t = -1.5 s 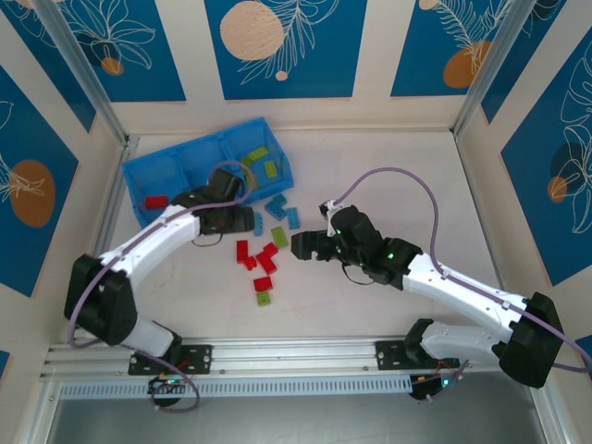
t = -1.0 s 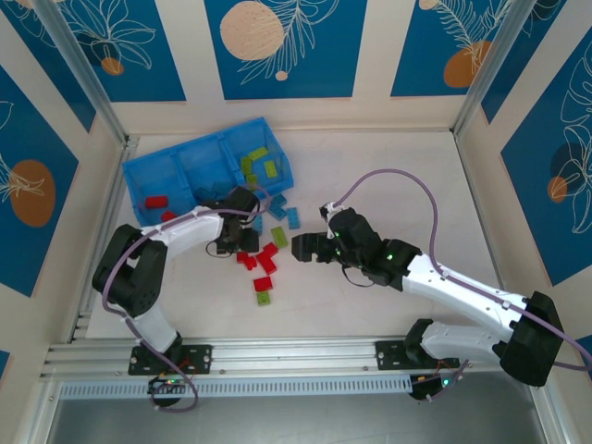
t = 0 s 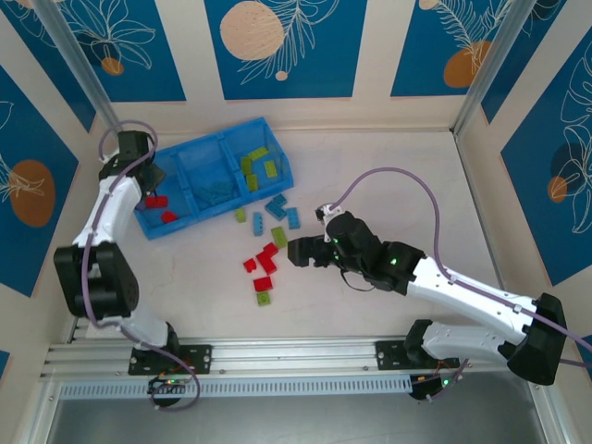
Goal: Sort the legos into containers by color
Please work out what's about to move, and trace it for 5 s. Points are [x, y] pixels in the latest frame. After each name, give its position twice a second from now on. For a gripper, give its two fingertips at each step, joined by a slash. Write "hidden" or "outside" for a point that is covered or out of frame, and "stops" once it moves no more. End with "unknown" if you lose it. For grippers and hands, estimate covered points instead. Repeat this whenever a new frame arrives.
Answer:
long red lego brick: [156, 202] [156, 207] [155, 213] [154, 216] [154, 216] hidden hidden hidden hidden hidden hidden
long blue lego brick: [293, 218] [293, 218] [293, 218] hidden hidden [206, 181] [214, 189] stops
robot's left gripper: [143, 189]/[151, 180] [161, 190]/[175, 175] [217, 231]/[248, 238] [194, 238]/[228, 254] [168, 232]/[206, 241] [150, 230]/[190, 232] [147, 231]/[187, 231] [158, 231]/[197, 234] [169, 231]/[206, 238] stops
robot's right gripper: [292, 245]/[320, 239] [294, 242]/[323, 237] [287, 222]/[312, 217] [287, 223]/[299, 220] [266, 205]/[275, 202] [208, 183]/[216, 180] [198, 172]/[214, 165] [229, 194]/[247, 186] [230, 223]/[248, 217] [229, 214]/[242, 210] [234, 219]/[247, 214]

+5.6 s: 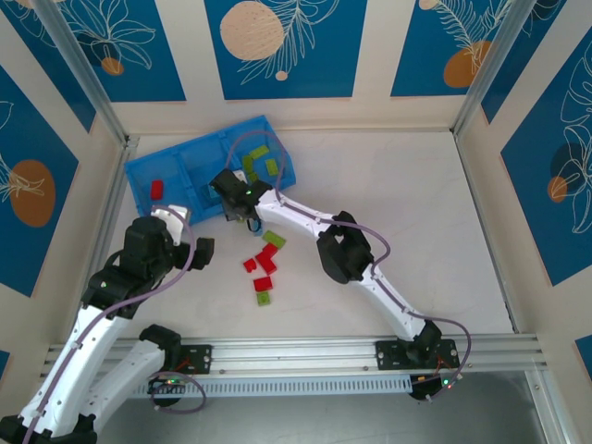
small green lego brick: [240, 216] hidden hidden hidden [261, 164] stops
small red lego brick: [250, 265] [250, 265] [250, 265] [250, 265] [250, 265] [250, 265] hidden hidden hidden [243, 234] hidden
robot's left gripper: [169, 231]/[206, 239] [169, 231]/[206, 239] [169, 231]/[206, 239] [169, 232]/[206, 239] [169, 232]/[206, 239] [181, 232]/[214, 231] [227, 266]/[254, 267] [237, 265]/[251, 269] [238, 264]/[251, 268] [246, 256]/[252, 258] [183, 196]/[189, 194]
robot's right gripper: [233, 209]/[248, 205] [235, 213]/[243, 211] [239, 203]/[245, 201] [247, 133]/[255, 131] [245, 161]/[262, 155] [280, 248]/[299, 239] [295, 261]/[315, 254] [300, 265]/[321, 260] stops

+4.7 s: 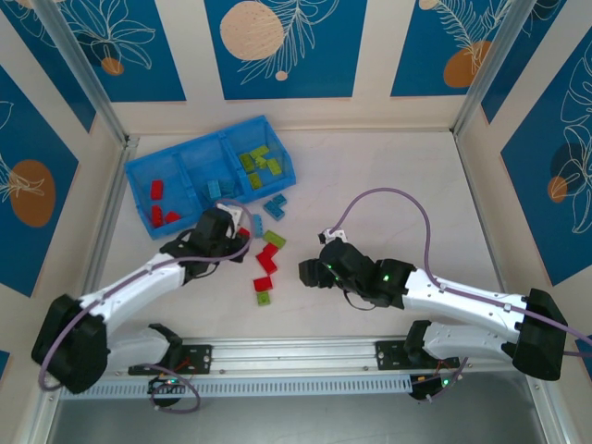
small red lego brick: [243, 234] hidden [172, 198] [172, 194] [173, 191] [173, 191] hidden hidden hidden hidden [172, 190]
red lego brick: [263, 284] [263, 284] hidden hidden hidden hidden hidden hidden [178, 203] stops
robot's left gripper: [239, 240]/[245, 241] [156, 190]/[162, 186] [162, 188]/[178, 176] [249, 266]/[272, 263] [246, 286]/[275, 285] [250, 283]/[263, 282] [191, 228]/[203, 221] [158, 199]/[175, 180] [193, 193]/[216, 182] [193, 230]/[225, 240] [170, 229]/[207, 236]
robot's right gripper: [305, 266]/[327, 262] [302, 262]/[325, 257] [303, 265]/[325, 260] [306, 257]/[332, 256] [307, 258]/[333, 258] [311, 261]/[337, 261] [309, 263]/[335, 262] [309, 267]/[335, 265] [299, 253]/[326, 249] [251, 223]/[273, 217] [252, 224]/[263, 220]

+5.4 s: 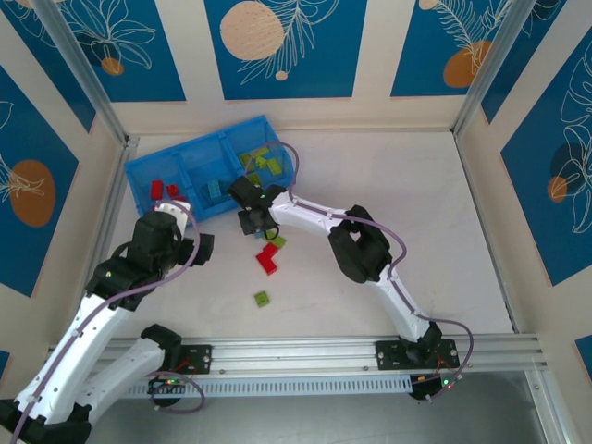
long blue lego brick: [257, 226] hidden hidden hidden hidden [214, 167] hidden hidden hidden [214, 165] [214, 165]
long blue lego brick: hidden hidden hidden [274, 211] [273, 211] [273, 211] hidden hidden hidden [215, 171] [215, 171]
robot's left gripper: [167, 229]/[204, 236] [159, 229]/[197, 234] [157, 229]/[195, 234] [159, 230]/[197, 235] [184, 232]/[218, 245] [187, 232]/[220, 246] [185, 232]/[219, 246] [174, 229]/[210, 242] stops
robot's right gripper: [251, 225]/[262, 222] [242, 194]/[248, 192] [208, 162]/[219, 156] [232, 177]/[247, 168] [272, 216]/[294, 206] [265, 213]/[276, 208] [265, 218]/[272, 214] [200, 172]/[208, 168] [197, 165]/[210, 158] [239, 190]/[257, 181] [274, 208]/[295, 201]

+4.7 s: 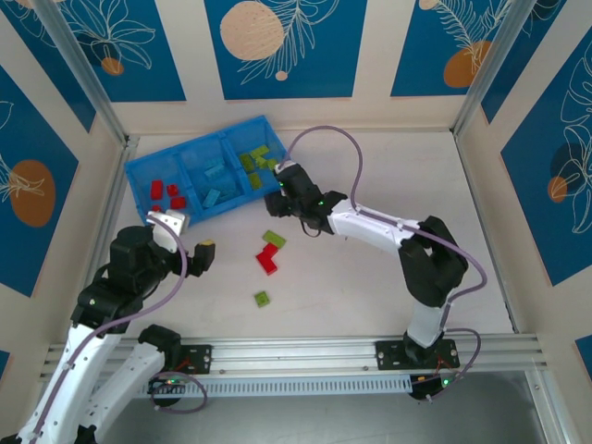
robot's left gripper: [173, 229]/[209, 241] [173, 229]/[209, 241] [173, 229]/[209, 241] [173, 229]/[209, 241] [172, 229]/[208, 241] [172, 229]/[208, 241] [184, 231]/[218, 241] [227, 280]/[256, 278] [247, 272]/[277, 270] [249, 269]/[267, 268] [255, 260]/[265, 260]
robot's right gripper: [271, 199]/[290, 192] [268, 203]/[289, 196] [269, 201]/[283, 197] [276, 208]/[284, 205] [205, 173]/[214, 168] [198, 178]/[215, 166] [270, 218]/[291, 208] [314, 248]/[336, 246] [317, 250]/[339, 248] [318, 252]/[340, 250] [316, 255]/[338, 253]

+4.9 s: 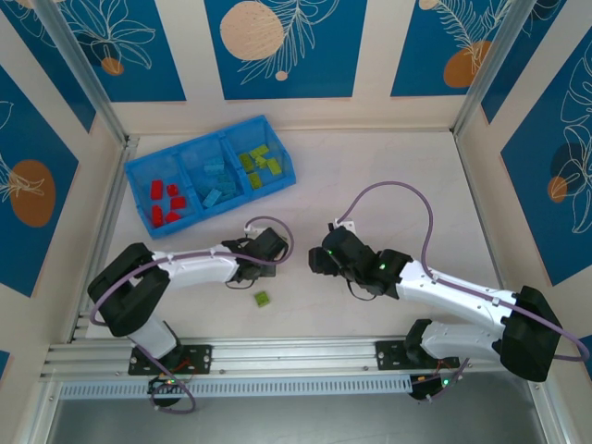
long green lego brick: [276, 239] [276, 239] [276, 239] [276, 239] [276, 239] hidden hidden hidden [266, 178] stops
robot's left gripper: [255, 262]/[265, 262] [207, 221]/[216, 218] [151, 198]/[167, 186] [189, 189]/[212, 184] [202, 230]/[229, 242] [199, 232]/[231, 249] [195, 231]/[228, 248] [202, 237]/[234, 248] [229, 248]/[258, 258] [249, 251]/[277, 265] [267, 250]/[279, 256]
robot's right gripper: [316, 254]/[338, 252] [315, 256]/[337, 254] [308, 251]/[337, 248] [280, 240]/[307, 231] [259, 235]/[280, 222] [271, 237]/[280, 232] [267, 192]/[275, 188] [247, 148]/[266, 141] [267, 183]/[293, 172] [310, 257]/[336, 249] [313, 256]/[340, 251]

